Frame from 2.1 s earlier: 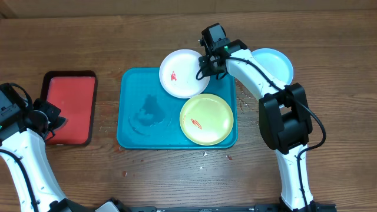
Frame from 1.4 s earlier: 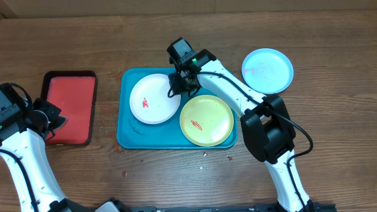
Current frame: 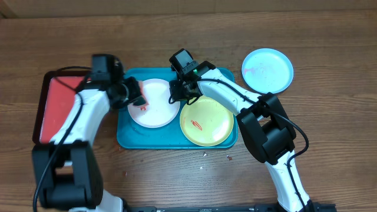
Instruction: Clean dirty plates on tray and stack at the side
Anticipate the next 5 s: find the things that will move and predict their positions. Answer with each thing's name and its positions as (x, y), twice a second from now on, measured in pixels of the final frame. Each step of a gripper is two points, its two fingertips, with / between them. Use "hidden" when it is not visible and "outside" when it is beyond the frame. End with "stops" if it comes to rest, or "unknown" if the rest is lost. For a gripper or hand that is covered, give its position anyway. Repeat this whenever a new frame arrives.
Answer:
pink and green sponge: (140, 96) (145, 102) (142, 104) (122, 94) (86, 104) (77, 113) (76, 112) (86, 106) (104, 99) (136, 97) (157, 103)
robot's left gripper: (138, 93)/(138, 93) (151, 96)/(152, 96) (141, 101)/(141, 101) (134, 81)/(134, 81) (68, 100)/(68, 100) (72, 109)/(72, 109) (74, 112)/(74, 111) (56, 96)/(56, 96) (68, 92)/(69, 91) (142, 95)/(143, 95) (158, 102)/(158, 102)

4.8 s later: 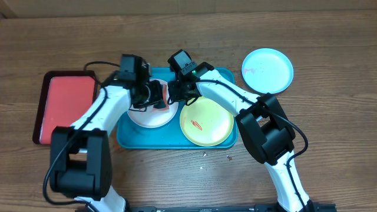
white plate: (152, 103) (151, 104) (151, 104) (154, 101) (156, 101) (151, 102) (151, 102) (152, 102) (155, 94) (155, 76) (148, 71)
pink and green sponge: (162, 100) (151, 108) (135, 105) (148, 100) (163, 106) (141, 111) (137, 107) (133, 104) (91, 100) (76, 100) (67, 104)
robot's left gripper: (159, 96)/(160, 96) (149, 104)/(149, 104) (132, 99)/(132, 99) (150, 93)/(150, 93) (165, 102)/(165, 102) (138, 105)/(138, 105) (155, 89)/(155, 89) (142, 101)/(143, 101) (85, 92)/(85, 91) (71, 97)/(71, 97) (62, 98)/(62, 98)
robot's right gripper: (181, 98)/(181, 98) (181, 100)/(181, 99) (180, 100)/(180, 100) (183, 98)/(183, 98) (184, 97)/(184, 97) (181, 99)/(181, 99) (182, 98)/(182, 98) (182, 99)/(182, 98) (184, 89)/(184, 89) (177, 68)/(177, 68) (159, 64)/(159, 64)

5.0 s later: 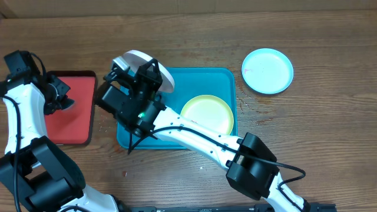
white plate: (148, 71) (151, 68) (159, 68) (165, 52) (164, 66) (169, 77) (244, 54) (269, 63) (269, 70) stops
pink and green sponge: (67, 104) (67, 105) (67, 105) (67, 105) (67, 105) (67, 105) (67, 105) (67, 105) (66, 103) (72, 108) (77, 112)
robot's left gripper: (62, 98)/(62, 98) (62, 99)/(62, 99) (62, 99)/(62, 99) (62, 100)/(62, 99) (62, 100)/(62, 100) (62, 101)/(63, 100) (62, 100)/(62, 100) (62, 100)/(62, 100) (62, 100)/(62, 100) (64, 98)/(64, 98) (74, 108)/(74, 108)
robot's right gripper: (159, 64)/(159, 64) (158, 62)/(158, 62) (170, 61)/(170, 61) (175, 45)/(175, 45) (174, 59)/(174, 59) (182, 62)/(182, 62) (283, 51)/(283, 51) (303, 76)/(303, 76) (281, 70)/(295, 76) (214, 79)/(232, 77) (203, 90)/(228, 84)

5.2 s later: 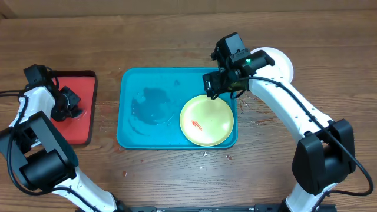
yellow-green plate: (207, 120) (207, 120) (207, 120) (205, 120) (195, 112) (183, 102) (172, 102) (172, 100) stops
pink and green sponge: (77, 112) (74, 114) (72, 108) (73, 106) (73, 107) (73, 107) (70, 106) (65, 103) (59, 96) (55, 88) (54, 80)
robot's left gripper: (73, 108)/(73, 108) (69, 110)/(69, 110) (66, 101)/(67, 100) (69, 101)/(69, 101) (69, 101)/(69, 101) (69, 101)/(69, 101) (67, 100)/(67, 100) (67, 107)/(67, 107) (60, 99)/(60, 98) (49, 84)/(49, 84) (52, 80)/(52, 80)
robot's right gripper: (208, 91)/(232, 84) (212, 99)/(233, 92) (219, 104)/(235, 94) (220, 109)/(229, 103) (218, 103)/(219, 103) (212, 101)/(212, 101) (201, 102)/(201, 102) (202, 100)/(202, 100) stops

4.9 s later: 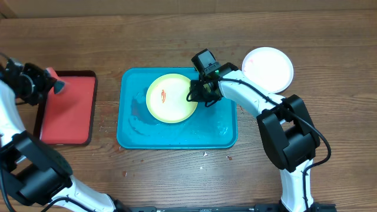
yellow-green plate: (172, 98) (172, 98) (172, 98) (171, 99) (164, 104) (160, 104) stops
pink and green sponge: (56, 81) (49, 75) (49, 76) (56, 88) (84, 78) (132, 82) (160, 97) (159, 101) (153, 99) (152, 102) (156, 104)
robot's left gripper: (54, 81)/(54, 80) (48, 73)/(48, 73) (47, 78)/(47, 78) (56, 89)/(56, 89) (75, 76)/(75, 76) (140, 79)/(140, 79) (160, 96)/(160, 96) (158, 99)/(158, 99) (149, 94)/(149, 94) (140, 100)/(140, 100) (159, 102)/(159, 102)
robot's right gripper: (201, 99)/(201, 99) (201, 98)/(201, 98) (201, 98)/(201, 98) (201, 99)/(201, 99) (193, 102)/(193, 102) stops

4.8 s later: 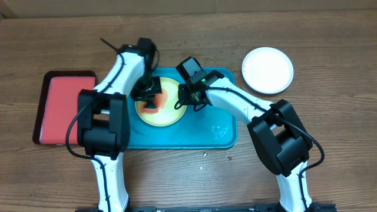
yellow-green plate: (161, 101) (163, 101) (166, 93) (165, 94) (160, 100) (164, 94) (168, 89) (167, 77) (163, 66) (163, 69) (162, 77)
pink and green sponge: (151, 104) (163, 105) (168, 95) (173, 92) (157, 100) (124, 98) (91, 96) (72, 96) stops
robot's left gripper: (153, 101)/(153, 101) (163, 101)/(163, 101) (170, 89)/(170, 89) (175, 88)/(175, 88) (154, 95)/(155, 95) (134, 84)/(135, 84) (80, 80)/(80, 79) (66, 91)/(66, 91) stops
robot's right gripper: (192, 100)/(192, 100) (193, 100)/(193, 100) (196, 97)/(196, 97) (196, 96)/(196, 96) (191, 99)/(191, 99) (192, 99)/(192, 99) (194, 88)/(194, 88) (182, 62)/(182, 62) (172, 58)/(172, 58) (172, 61)/(172, 61) (195, 56)/(196, 56)

